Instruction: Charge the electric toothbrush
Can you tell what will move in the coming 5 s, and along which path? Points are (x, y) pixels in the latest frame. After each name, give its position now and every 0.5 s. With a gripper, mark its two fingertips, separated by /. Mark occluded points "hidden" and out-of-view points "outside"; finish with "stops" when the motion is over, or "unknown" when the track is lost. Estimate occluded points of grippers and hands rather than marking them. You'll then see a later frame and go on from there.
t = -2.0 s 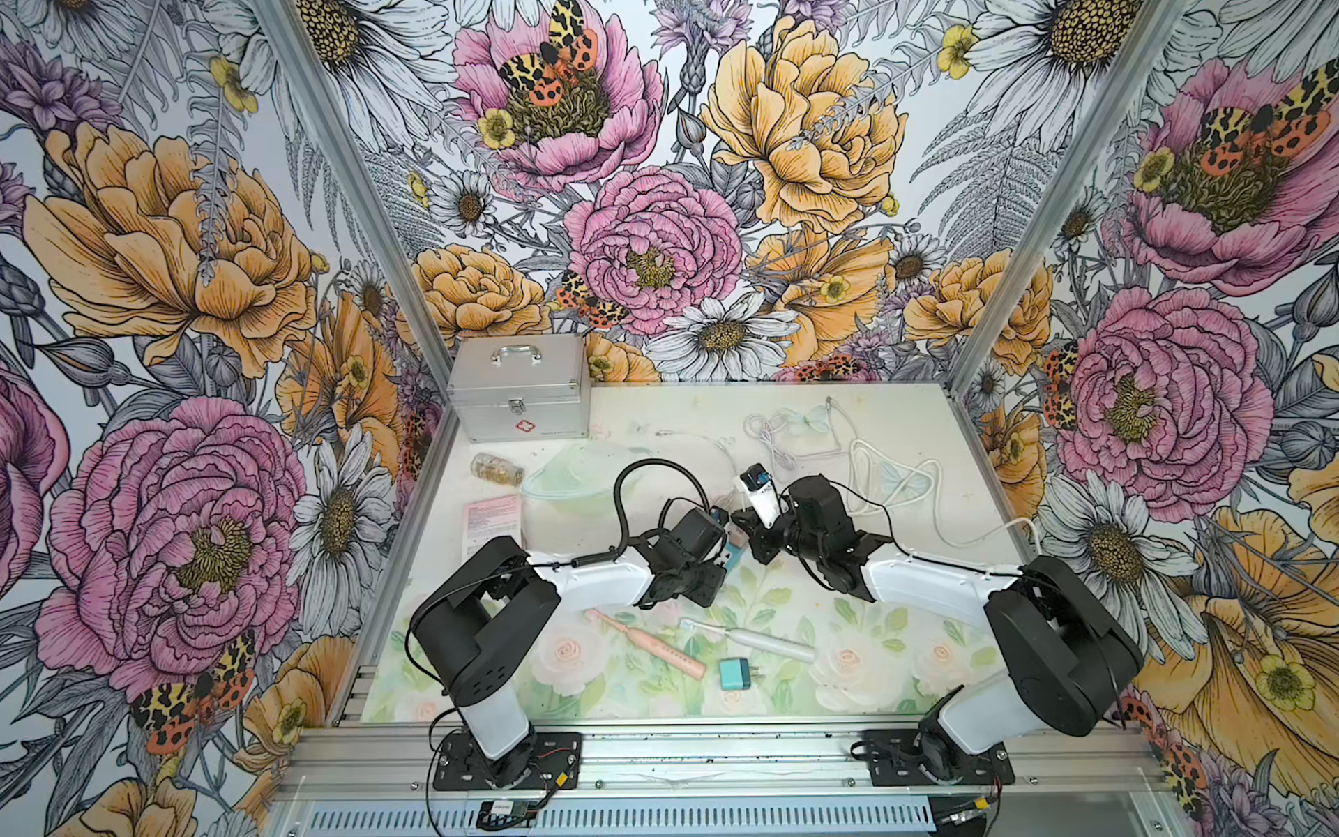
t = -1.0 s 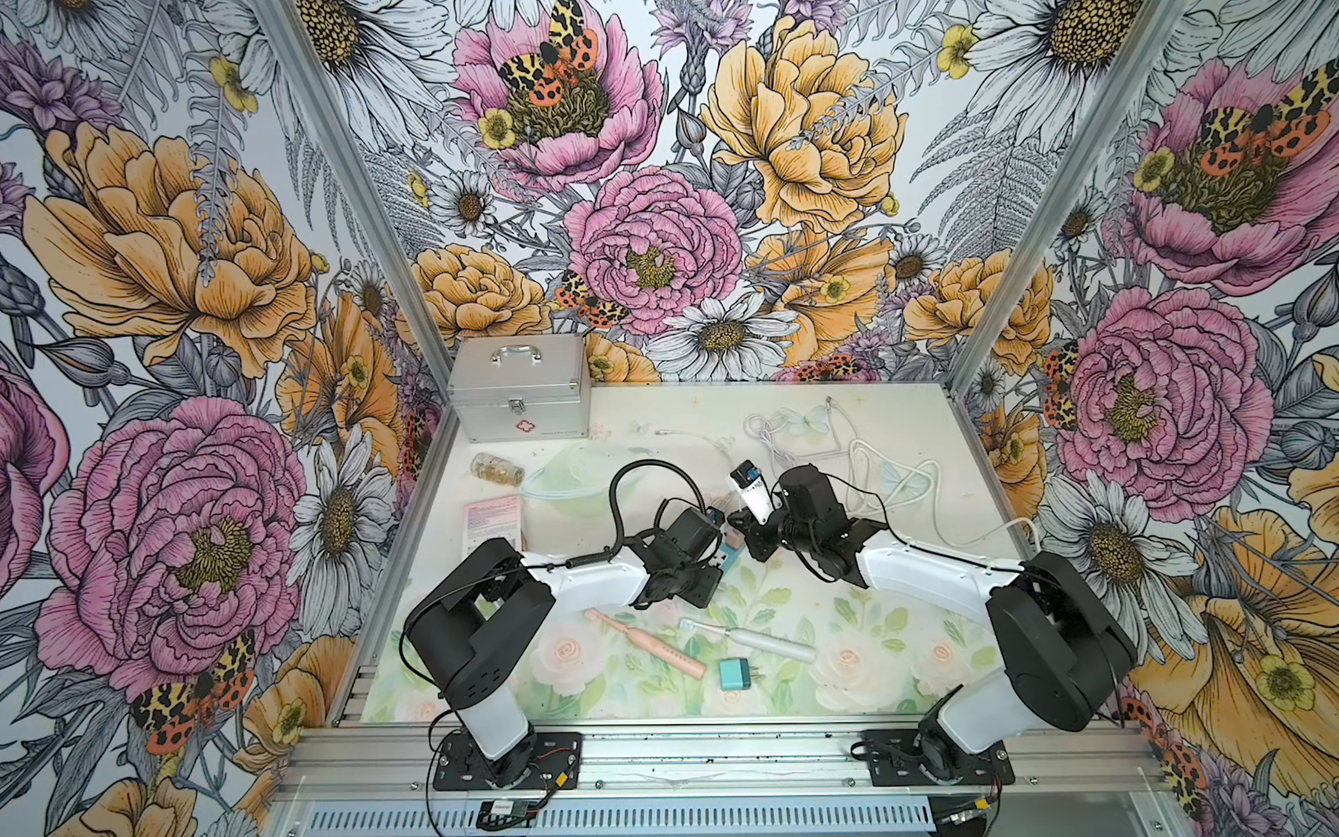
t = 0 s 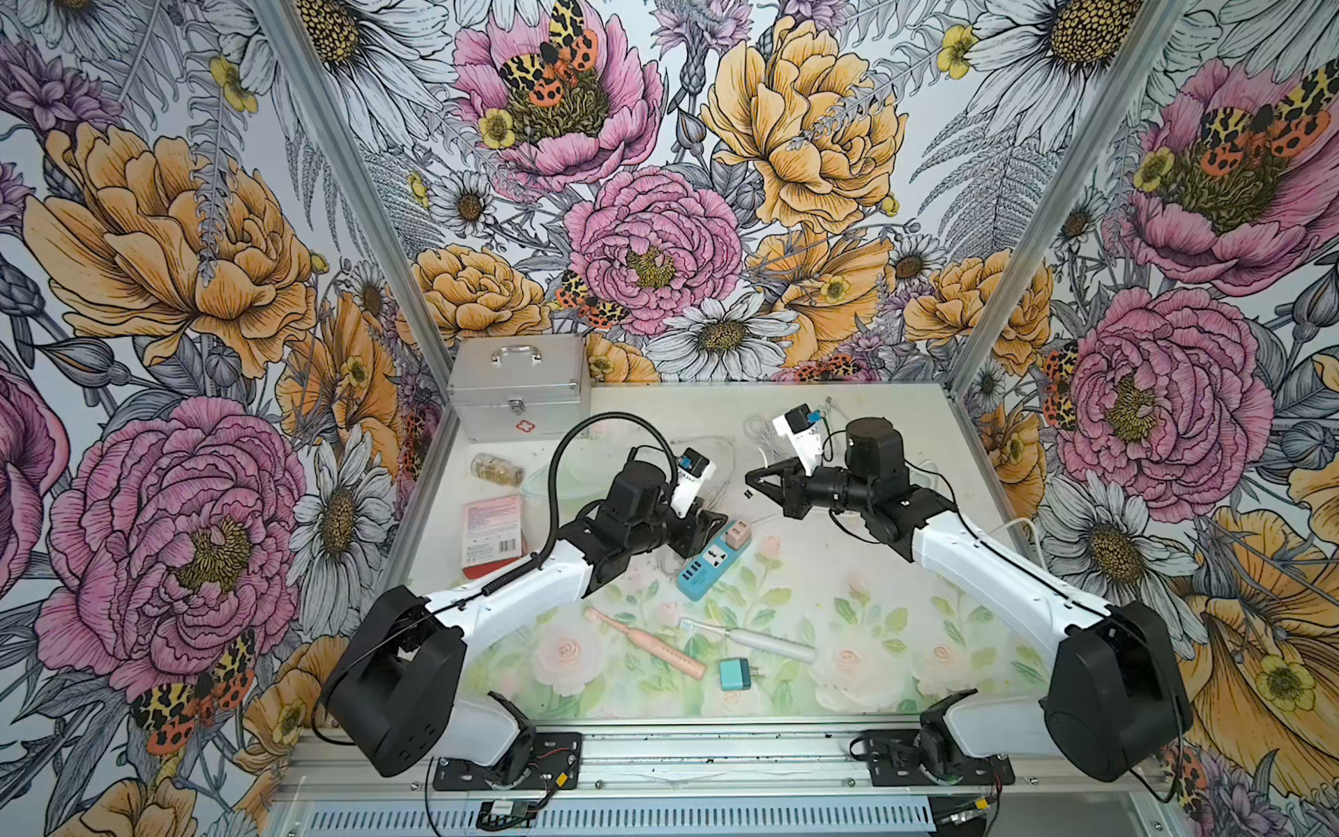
robot's left gripper: (706, 504)/(727, 520) (742, 500)/(750, 512) (752, 498)/(759, 512) (758, 502)/(759, 505) (754, 505)/(754, 505) (753, 515)/(761, 528) (748, 498)/(755, 509) (749, 493)/(752, 497) (750, 503)/(751, 505) stops

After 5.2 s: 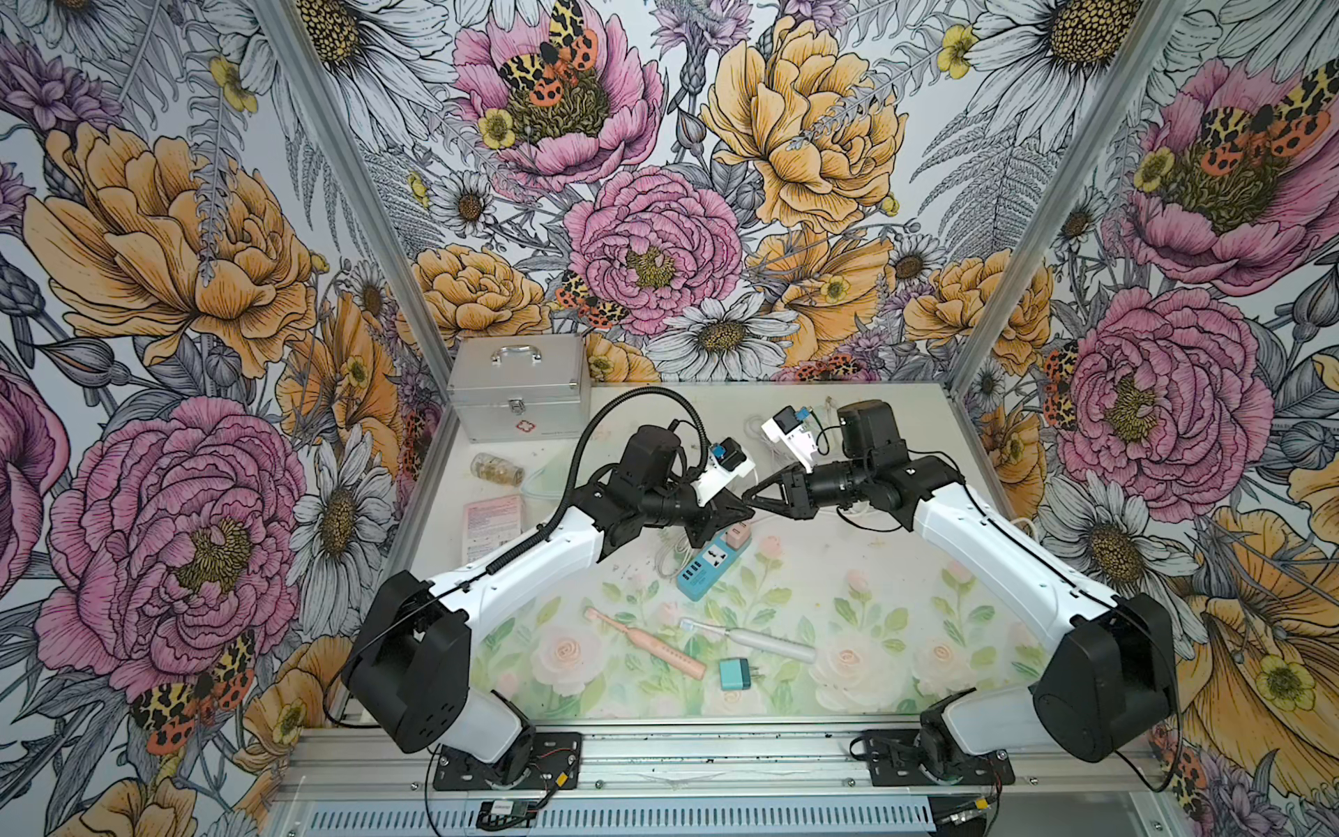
robot's left gripper: (752, 512)/(753, 514) (733, 501)/(744, 518) (697, 544)/(715, 554) (688, 556)/(705, 563) (685, 560)/(701, 566) (683, 562)/(699, 568) (681, 562)/(695, 567) (678, 561)/(693, 564) (668, 556)/(684, 560) (665, 549)/(683, 552) (662, 539)/(680, 542)
robot's right gripper: (742, 500)/(746, 497) (745, 500)/(745, 500) (738, 513)/(739, 512) (739, 515)/(740, 514) (736, 520)/(737, 519) (736, 519)/(737, 518) (735, 525)/(736, 524) (735, 527)/(736, 526) (735, 528)/(737, 527) (738, 533)/(742, 530) (743, 537)/(755, 530)

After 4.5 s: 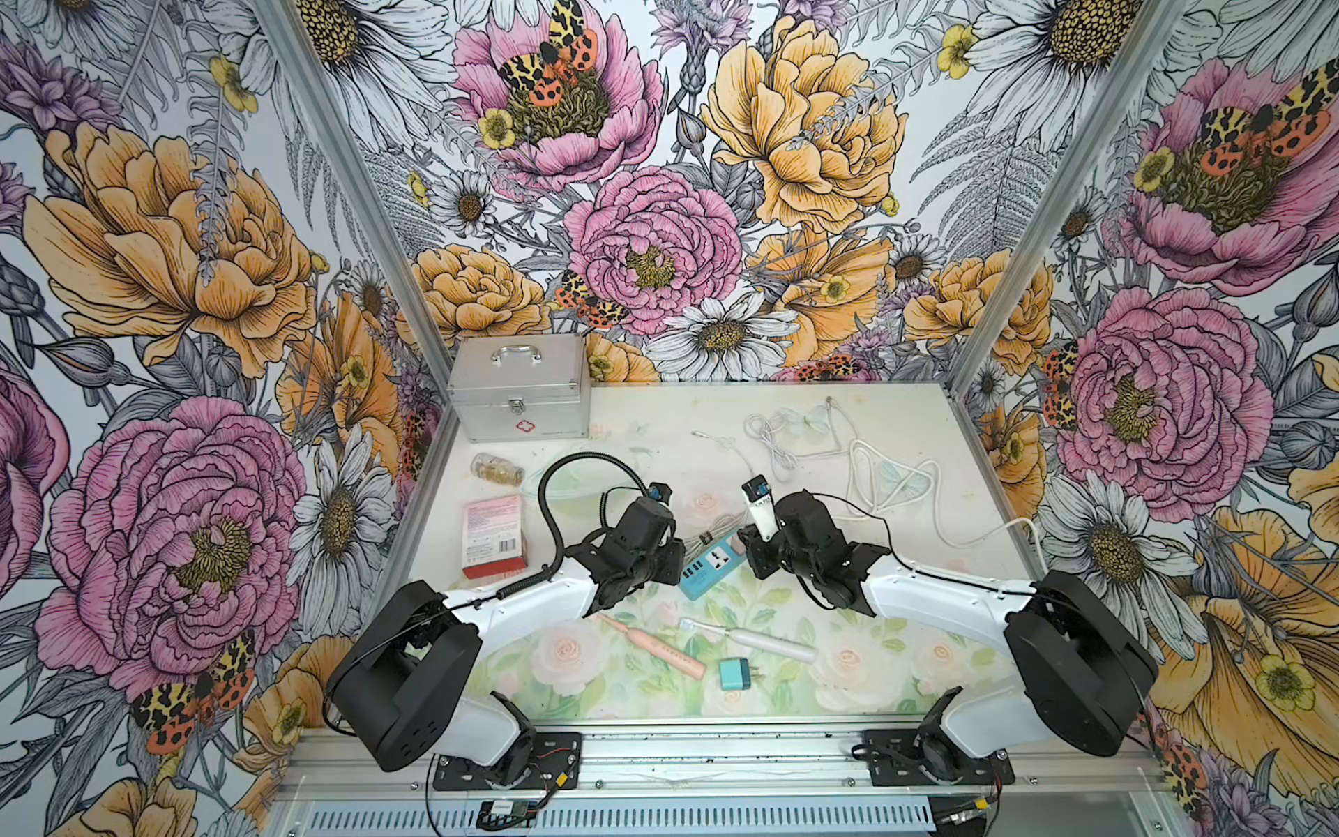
robot's left gripper: (665, 549)/(683, 552) (662, 538)/(680, 542) (660, 537)/(678, 540) (659, 540)/(676, 543) (656, 538)/(673, 540) (654, 538)/(670, 540) (652, 536)/(669, 538) (636, 496)/(655, 495) (616, 469)/(636, 464) stops
robot's right gripper: (738, 535)/(743, 532) (742, 535)/(755, 528) (739, 527)/(747, 523) (740, 538)/(750, 533) (739, 528)/(743, 526) (740, 530)/(741, 530) (738, 533)/(748, 528) (764, 473)/(797, 466) (726, 435)/(751, 429) (731, 478)/(754, 475) (743, 487)/(765, 487)

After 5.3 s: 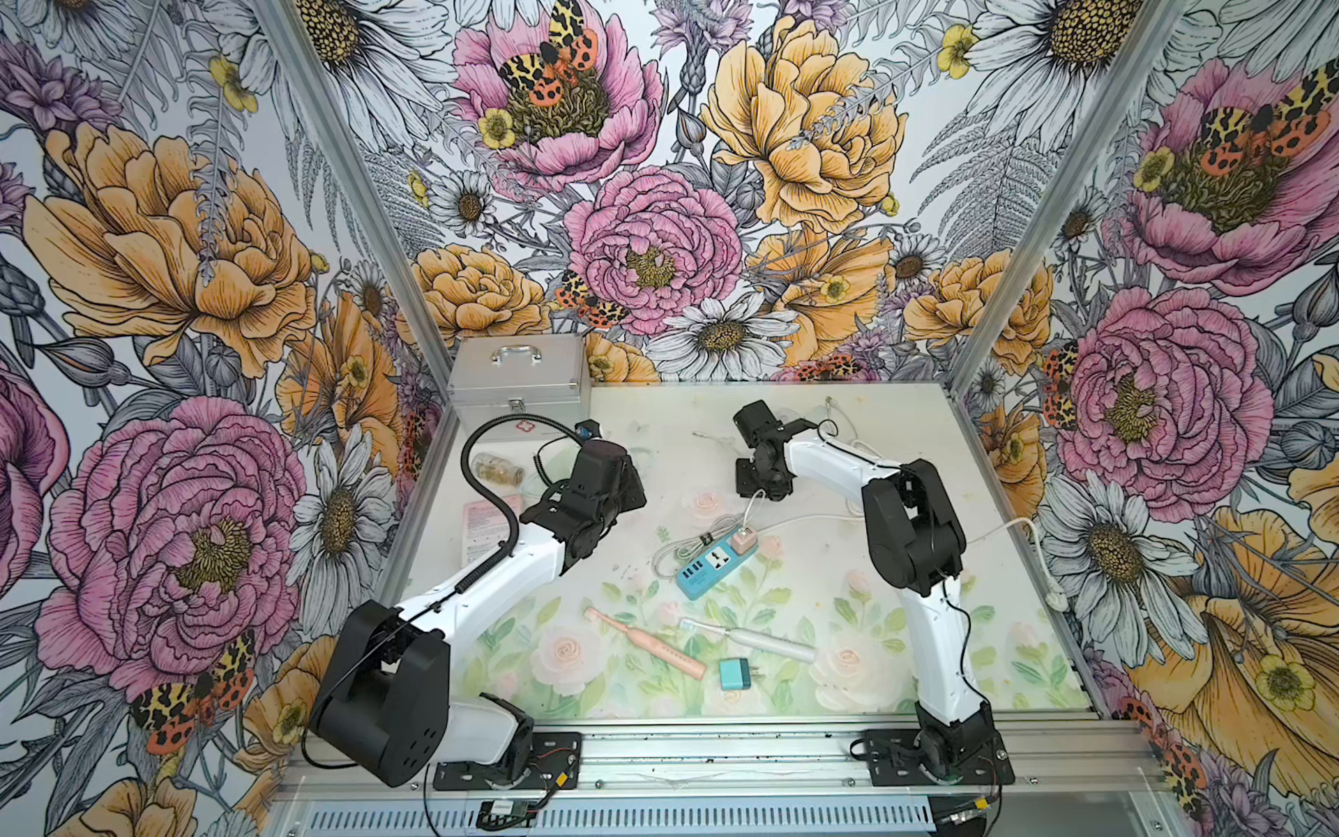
white charging cable: (705, 527) (703, 527) (689, 526) (672, 540) (663, 542) (657, 540) (654, 536) (657, 525) (663, 513) stops
robot's left gripper: (616, 480)/(635, 474) (615, 481)/(635, 475) (614, 476)/(636, 468) (635, 454)/(656, 441) (645, 445)/(664, 428) (646, 413)/(653, 406) (655, 396)/(655, 396) (705, 383)/(705, 383) (722, 396)/(723, 396) stops
robot's right gripper: (744, 491)/(762, 492) (747, 484)/(748, 484) (722, 465)/(723, 464) (709, 476)/(709, 476) (692, 469)/(693, 469) (679, 463)/(680, 462) (668, 452)/(680, 449) (703, 380)/(715, 380) (709, 374)/(716, 371) (710, 369)/(723, 366) (702, 361)/(717, 356)

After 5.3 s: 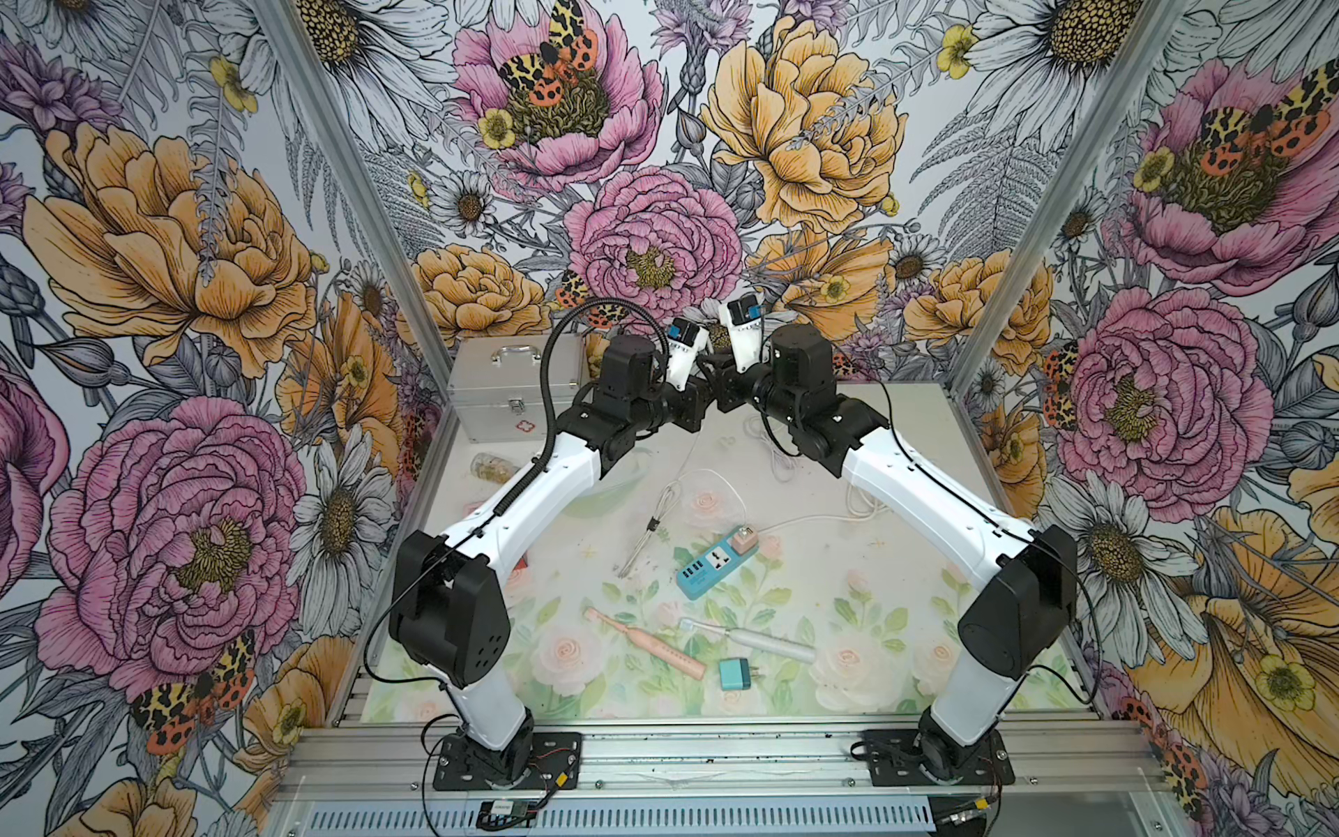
pink electric toothbrush: (653, 644) (653, 644) (653, 644) (653, 644) (653, 644) (652, 647) (640, 628) (612, 572) (576, 422) (583, 346) (594, 334)
robot's left gripper: (721, 389)/(722, 389) (725, 391)/(725, 391) (709, 394)/(721, 398) (671, 530)/(706, 522) (663, 635)/(702, 613) (650, 666)/(681, 642) (652, 662)/(665, 652) (629, 605)/(639, 597) (560, 412)/(570, 404) (588, 359)/(595, 352) (607, 348)/(614, 341)
robot's right gripper: (700, 358)/(713, 352) (707, 345)/(713, 343) (709, 343)/(711, 343) (732, 347)/(735, 346) (725, 374)/(727, 373) (719, 379)/(721, 379) (716, 381)/(718, 380) (712, 384)/(713, 384) (680, 397)/(682, 397) (639, 407)/(640, 407) (632, 427)/(633, 427)

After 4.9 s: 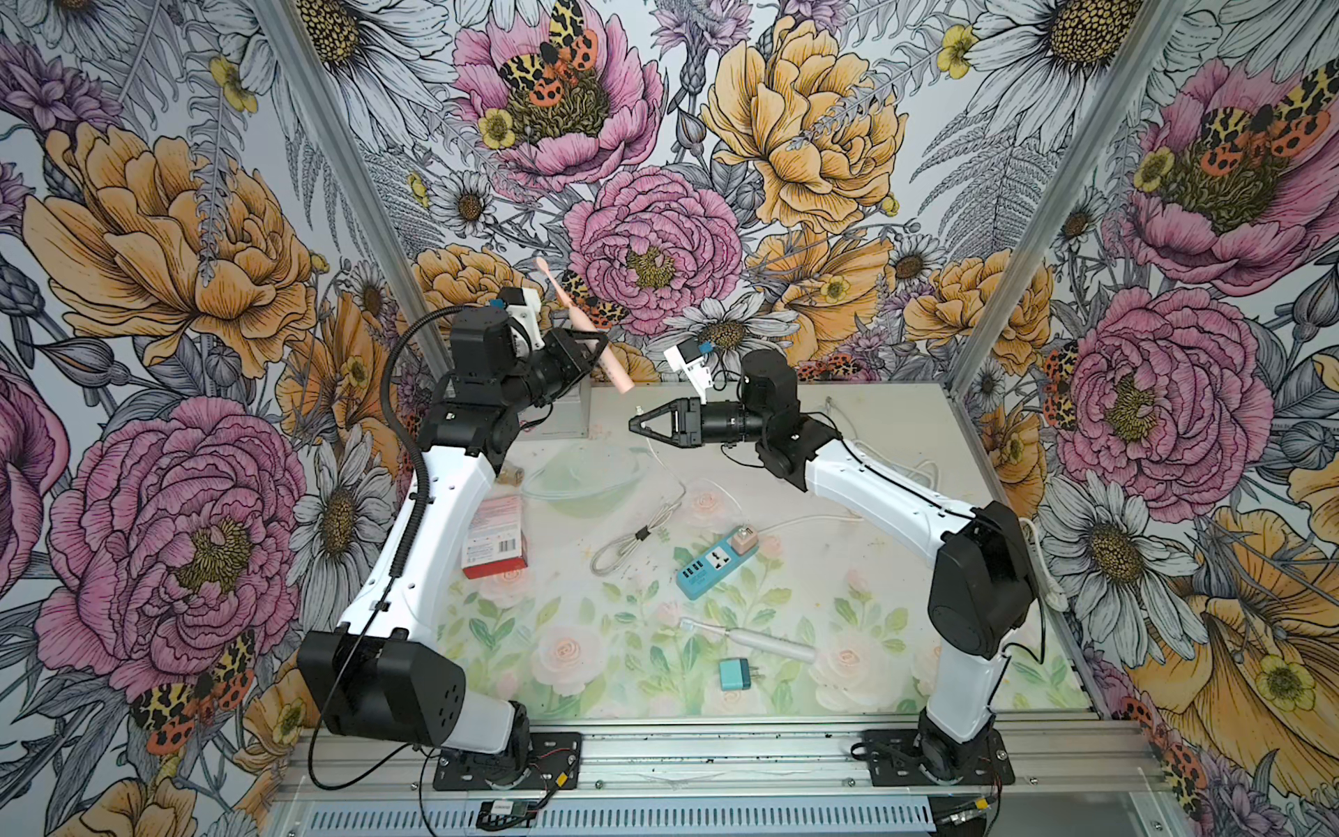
pink electric toothbrush: (590, 333) (609, 337) (612, 349) (614, 356) (615, 357) (614, 355) (616, 353) (617, 349) (626, 352) (621, 356) (612, 357)
robot's left gripper: (599, 346)/(607, 339) (616, 352)/(623, 346) (622, 364)/(631, 358) (622, 374)/(632, 367) (620, 373)/(630, 366) (620, 372)/(630, 366) (623, 369)/(633, 363) (621, 368)/(631, 362) (632, 372)/(643, 368) (623, 373)/(634, 369) (608, 373)/(619, 368)
robot's right gripper: (631, 424)/(632, 424) (638, 433)/(639, 433) (644, 432)/(646, 432) (640, 434)/(642, 434) (641, 433)/(643, 433) (640, 432)/(641, 432) (638, 432)/(639, 432) (639, 428)/(640, 428) (641, 431)/(642, 430) (638, 432)/(642, 431) (643, 450)/(649, 447)

